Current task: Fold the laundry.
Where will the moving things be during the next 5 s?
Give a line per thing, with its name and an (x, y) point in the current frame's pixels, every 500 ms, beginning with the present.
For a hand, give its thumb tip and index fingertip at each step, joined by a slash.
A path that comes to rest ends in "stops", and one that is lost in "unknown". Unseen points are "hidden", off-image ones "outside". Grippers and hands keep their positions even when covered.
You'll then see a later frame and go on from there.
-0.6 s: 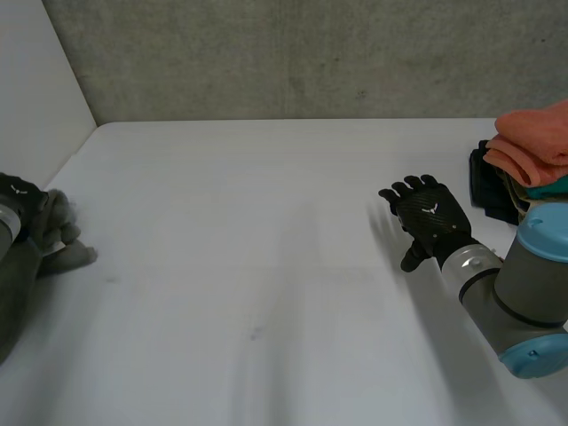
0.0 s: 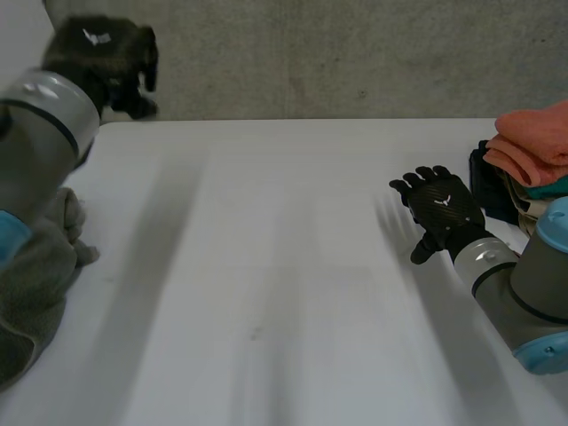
gray towel: (31, 278) (68, 234) (104, 190) (147, 196) (193, 235) (232, 259) (237, 224) (227, 196) (194, 179) (172, 166) (190, 164)
left black robot hand: (152, 110)/(151, 87) (127, 106)/(130, 82) (101, 101)/(109, 77) (100, 154)/(109, 118) (114, 244)/(123, 189) (122, 300)/(129, 235) (102, 217)/(104, 178) (95, 148)/(93, 125) (107, 99)/(102, 79) (117, 59)/(110, 42) outside
right black robot hand: (415, 260)/(391, 184) (416, 262)/(391, 186) (416, 264)/(391, 188) (389, 283)/(373, 206) (345, 312)/(342, 235) (321, 314)/(326, 242) (383, 209)/(372, 166) (411, 153)/(390, 118) (389, 171)/(366, 114) (365, 183)/(342, 118) (332, 175)/(322, 151)

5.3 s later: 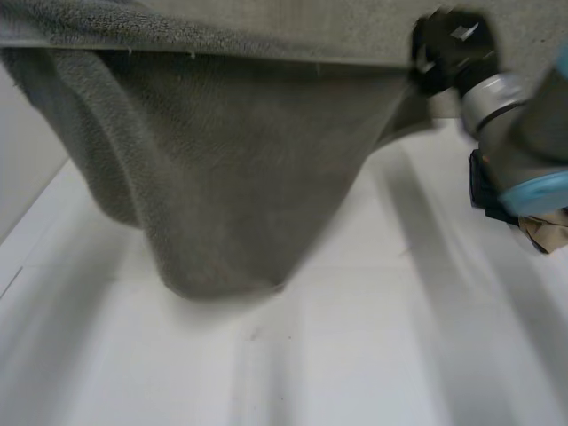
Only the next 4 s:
gray towel: (220, 138) (288, 204) (293, 27) (283, 99) (274, 172) (269, 214) (272, 208) (275, 203) (277, 200)
left black robot hand: outside (96, 179)/(88, 160) outside outside outside (108, 292)/(129, 242) (116, 270)/(134, 233) (125, 248)/(140, 223) (130, 235)/(143, 217)
right black robot hand: (419, 86)/(414, 67) (448, 142)/(442, 130) outside outside outside (427, 253)/(410, 233) (428, 252)/(413, 234) (430, 252)/(416, 235) (431, 251)/(418, 236)

